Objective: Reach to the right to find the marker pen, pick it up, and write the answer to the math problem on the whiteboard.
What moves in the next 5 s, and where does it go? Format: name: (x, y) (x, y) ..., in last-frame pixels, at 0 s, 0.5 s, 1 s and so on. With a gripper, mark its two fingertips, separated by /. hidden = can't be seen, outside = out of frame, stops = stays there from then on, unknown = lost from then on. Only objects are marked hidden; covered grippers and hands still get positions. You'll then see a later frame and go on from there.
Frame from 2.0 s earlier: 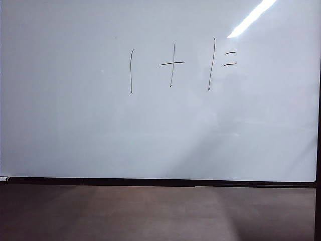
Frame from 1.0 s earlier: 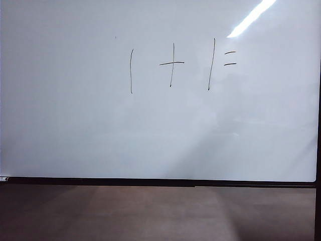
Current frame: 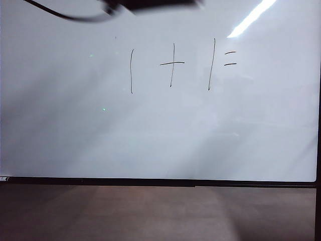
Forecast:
robot's left gripper: (202, 3)/(202, 3) (271, 56)/(272, 56) (285, 63)/(286, 63) (282, 67)/(283, 67) (282, 67)/(283, 67) (283, 69)/(284, 68) stops

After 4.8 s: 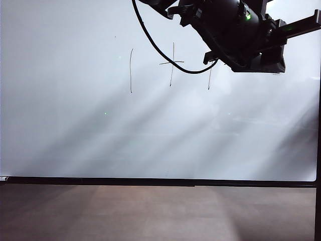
marker pen: hidden hidden hidden hidden hidden (293, 7) (270, 24) (262, 29) (264, 28) (266, 28) (278, 28)
robot's left gripper: (283, 70)/(284, 69) (283, 70)/(284, 69) (283, 70)/(284, 70) (268, 47)/(269, 47) (226, 5)/(226, 4) outside outside stops
robot's right gripper: outside outside outside outside outside outside/(313, 0) (278, 26)/(282, 27) (267, 27)/(271, 28) (271, 27)/(275, 28) (273, 28)/(277, 28) (294, 28)/(298, 29)

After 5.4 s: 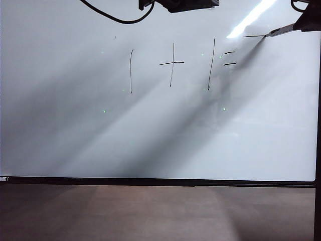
marker pen: (288, 29) (288, 34) (291, 49) (296, 63) (278, 58) (269, 60) (268, 64) (272, 63) (284, 62) (294, 61) (273, 56)
robot's right gripper: (297, 29)/(301, 29) (296, 38)/(300, 39) (298, 55)/(302, 56) (300, 69)/(305, 69) (283, 60)/(287, 61) (273, 68)/(277, 69) (272, 66)/(276, 67) (275, 67)/(278, 68) (294, 67)/(298, 68) (303, 66)/(307, 67) (282, 59)/(286, 60)

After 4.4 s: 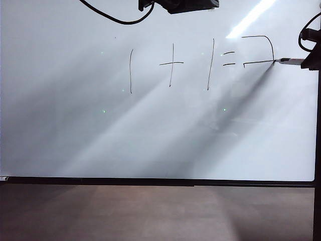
marker pen: (297, 62) (277, 57) (264, 56) (266, 59) (268, 61) (267, 64) (266, 65) (265, 65) (265, 73) (266, 81) (266, 84)
robot's right gripper: (304, 66)/(308, 68) (289, 59)/(292, 60) (269, 59)/(273, 61) (271, 63)/(275, 64) (273, 66)/(277, 67) (271, 66)/(275, 67) (270, 66)/(274, 67) (270, 70)/(273, 71) (268, 79)/(272, 80) (270, 90)/(274, 92) (270, 91)/(274, 92)

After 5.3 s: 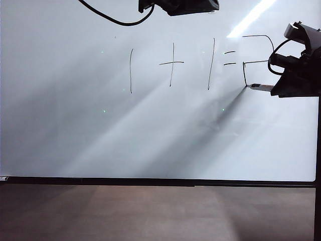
marker pen: (268, 88) (270, 89) (284, 87) (304, 84) (306, 65) (315, 37) hidden hidden hidden hidden hidden
robot's left gripper: (218, 7)/(219, 6) (218, 7)/(219, 6) (218, 7)/(219, 6) (218, 7)/(219, 7) (218, 8)/(218, 8) (218, 9)/(218, 9) (218, 10)/(218, 10) (218, 13)/(218, 13) (136, 6)/(137, 6) outside outside
robot's right gripper: (272, 94)/(276, 95) (273, 94)/(277, 95) (289, 95)/(293, 96) (310, 89)/(314, 90) (313, 73)/(317, 75) outside outside outside stops

